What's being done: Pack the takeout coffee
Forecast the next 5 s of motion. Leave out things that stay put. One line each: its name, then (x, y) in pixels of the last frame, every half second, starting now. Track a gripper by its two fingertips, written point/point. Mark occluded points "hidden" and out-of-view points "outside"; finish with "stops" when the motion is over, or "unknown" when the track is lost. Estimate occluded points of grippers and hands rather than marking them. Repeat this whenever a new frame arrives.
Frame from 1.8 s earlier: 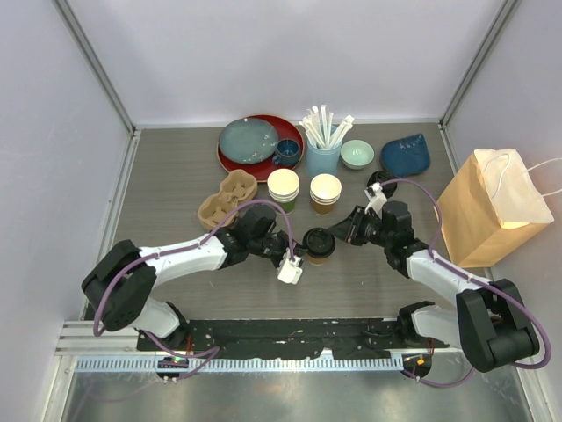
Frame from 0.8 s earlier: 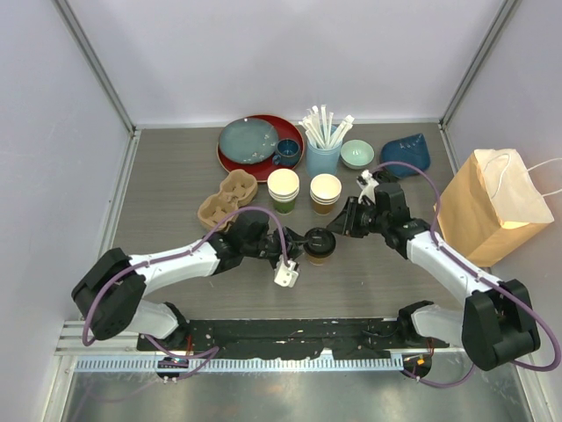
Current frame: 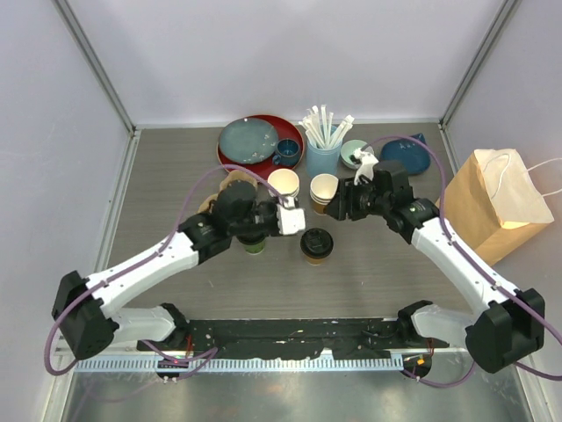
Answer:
brown coffee cup with black lid: (316, 246) (316, 246) (316, 246) (316, 246) (311, 237) (309, 223) (306, 214) stops
robot's left gripper: (297, 205)/(299, 220) (204, 197)/(217, 204) (199, 216)/(211, 219) (216, 221)/(227, 224) (223, 226)/(233, 229) (223, 224)/(233, 227) (223, 222)/(233, 225) (223, 217)/(234, 221) (203, 205)/(218, 208) (187, 206)/(204, 208) (189, 205)/(205, 207)
robot's right gripper: (324, 211)/(336, 208) (308, 224)/(322, 215) (303, 241)/(314, 233) (305, 247)/(313, 241) (301, 239)/(304, 237) (302, 223)/(304, 222) (295, 210)/(297, 209) (291, 214)/(300, 207) (261, 223)/(271, 205) (250, 240)/(255, 225) (247, 236)/(251, 223)

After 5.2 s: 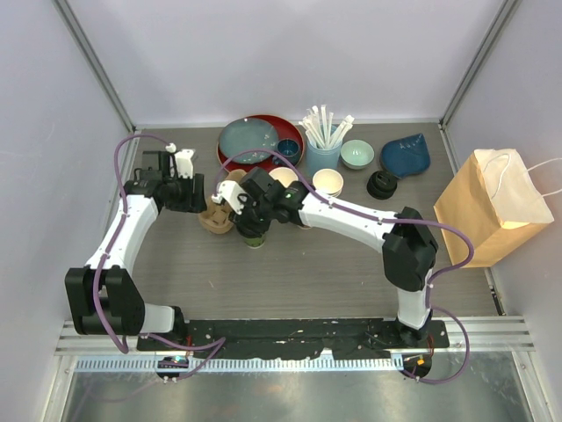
green coffee cup with black lid: (253, 229) (261, 217) (262, 212) (263, 209) (263, 209) (263, 209) (263, 209) (263, 209) (263, 209) hidden hidden
brown paper bag: (493, 207) (493, 207) (493, 207) (493, 207) (493, 207) (493, 207) (487, 207) (450, 184) (407, 155) (339, 180) (282, 207)
robot's right gripper: (247, 232)/(250, 224) (251, 218)/(254, 213) (247, 222)/(258, 200) (389, 117)/(426, 113) (451, 146)/(489, 148) (495, 157)/(539, 168) (490, 176)/(494, 177) (475, 146)/(475, 146) (434, 77)/(434, 77) (331, 95)/(331, 95) (276, 160)/(276, 160)

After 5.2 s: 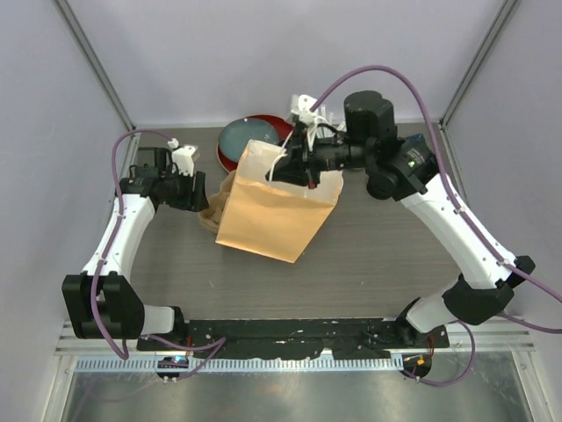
brown paper bag: (278, 202) (270, 264) (271, 269) (270, 265) stops
robot's left gripper: (191, 201)/(207, 205) (189, 201)/(205, 204) (189, 204)/(204, 206) (193, 202)/(205, 203) (200, 202)/(207, 203) (204, 204)/(208, 205) (210, 204)/(210, 204) (208, 203)/(209, 204) (209, 206)/(214, 208) (212, 205)/(212, 206) (210, 202)/(211, 202)
robot's right gripper: (266, 177)/(266, 177) (252, 246)/(252, 246) (256, 266)/(255, 248) (260, 248)/(262, 214) (274, 249)/(276, 213) (276, 246)/(279, 210) (282, 248)/(285, 212) (284, 246)/(288, 210) stops

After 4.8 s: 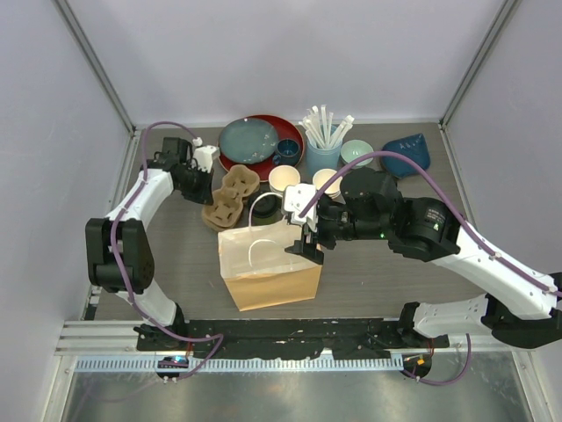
cardboard cup carrier: (231, 196) (227, 196) (224, 197) (224, 196) (224, 195) (224, 195) (224, 195) (224, 194) (224, 190) (220, 174) (211, 150)
robot's left gripper: (212, 202)/(212, 202) (205, 200)/(208, 201) (202, 200)/(207, 202) (203, 202)/(207, 204) (204, 200)/(206, 201) (203, 198)/(205, 199) (202, 199)/(207, 201) (205, 199)/(208, 200) (206, 197)/(208, 198) (203, 186)/(204, 187) (183, 145)/(185, 146)
robot's right gripper: (286, 249)/(290, 213) (286, 250)/(290, 214) (285, 253)/(288, 217) (286, 254)/(288, 218) (289, 255)/(292, 218) (289, 255)/(292, 219) (289, 256)/(291, 219) (290, 257)/(292, 220) (291, 259)/(293, 222) (291, 257)/(294, 220) (266, 190)/(284, 157)

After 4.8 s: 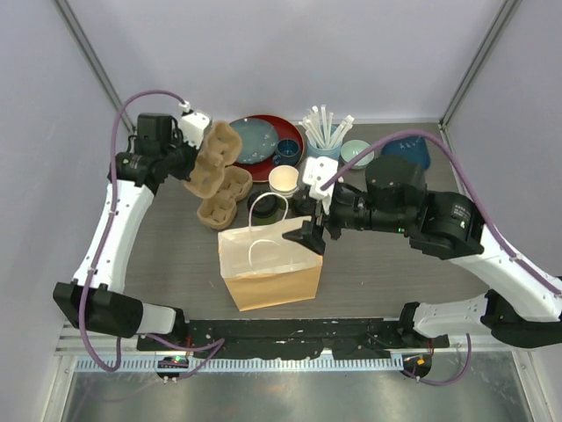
cardboard cup carrier: (212, 159) (211, 137) (213, 151) (213, 154) (214, 155) (216, 155) (216, 155) (218, 157) (240, 152) (338, 138) (308, 166)
robot's left gripper: (192, 165)/(193, 166) (186, 144)/(188, 146) (193, 157)/(195, 158) (192, 161)/(194, 162) (192, 160)/(193, 162) (193, 159)/(195, 160) (194, 159)/(196, 160) (194, 158)/(196, 160) (190, 150)/(211, 168) (236, 199)/(246, 221) (248, 235)/(249, 237)
robot's right gripper: (283, 234)/(292, 196) (216, 151)/(240, 123) (209, 155)/(231, 129) (207, 151)/(225, 129) (212, 165)/(227, 142) (215, 169)/(226, 152) (210, 159)/(225, 139) (215, 153)/(217, 151) (245, 141)/(246, 140) (349, 128)/(350, 128) (321, 155)/(322, 155)

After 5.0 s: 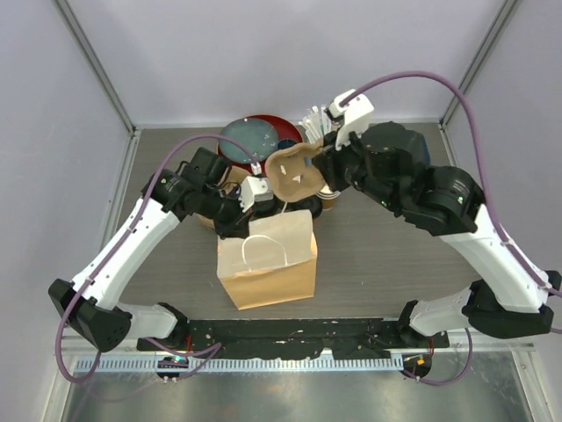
green coffee cup with black lid: (263, 209) hidden hidden (259, 202) (258, 201) (258, 201) hidden hidden (258, 201) stops
brown paper bag: (268, 260) (263, 253) (264, 251) (262, 247) (263, 242) (264, 237) (266, 242) (268, 253) (270, 252) stops
cardboard cup carrier: (304, 169) (271, 186) (268, 210) (262, 235) (259, 244) (259, 247) (264, 250) (268, 256) (272, 260) (274, 261) hidden
robot's left gripper: (249, 235)/(249, 236) (239, 234)/(239, 234) (241, 233)/(241, 233) (242, 231)/(242, 231) (244, 227)/(244, 228) (247, 227)/(247, 227) (248, 233)/(248, 233) (251, 241)/(251, 241) (248, 233)/(248, 233) (246, 225)/(246, 225) (245, 225)/(245, 225)
robot's right gripper: (316, 159)/(316, 159) (283, 194)/(284, 194) (278, 229)/(279, 229) (269, 249)/(269, 248) (280, 246)/(281, 245) (263, 235)/(263, 234) (263, 237)/(263, 236) (284, 245)/(285, 244) (291, 258)/(292, 257) (290, 267)/(291, 267) (292, 269)/(293, 268)

